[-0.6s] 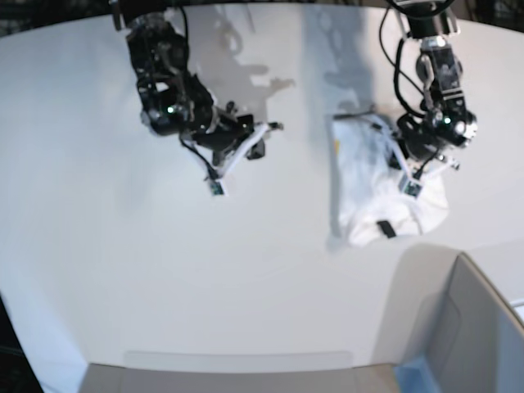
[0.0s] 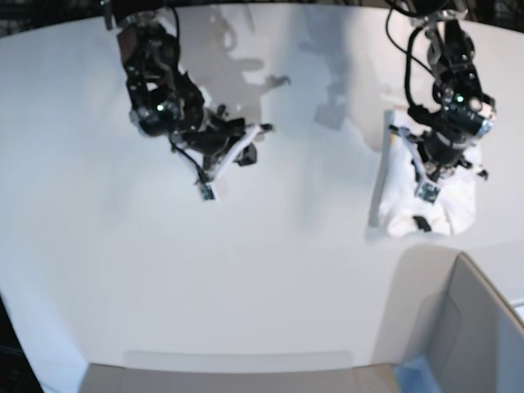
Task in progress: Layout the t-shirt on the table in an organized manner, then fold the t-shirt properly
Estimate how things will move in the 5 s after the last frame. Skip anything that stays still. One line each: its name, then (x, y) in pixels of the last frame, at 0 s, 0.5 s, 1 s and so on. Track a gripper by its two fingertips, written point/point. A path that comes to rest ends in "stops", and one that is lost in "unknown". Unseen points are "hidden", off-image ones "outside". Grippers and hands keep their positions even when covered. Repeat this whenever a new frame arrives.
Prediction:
robot's left gripper: (419, 174)/(419, 174) (376, 148)/(376, 148) (418, 164)/(418, 163) (465, 139)/(465, 139) (460, 78)/(459, 78) (464, 29)/(464, 29) (460, 12)/(460, 12) outside outside outside outside
robot's right gripper: (249, 159)/(249, 159) (238, 151)/(238, 151) (212, 148)/(212, 148) (209, 135)/(209, 135) (185, 69)/(185, 69) (201, 10)/(201, 10) outside outside outside outside outside

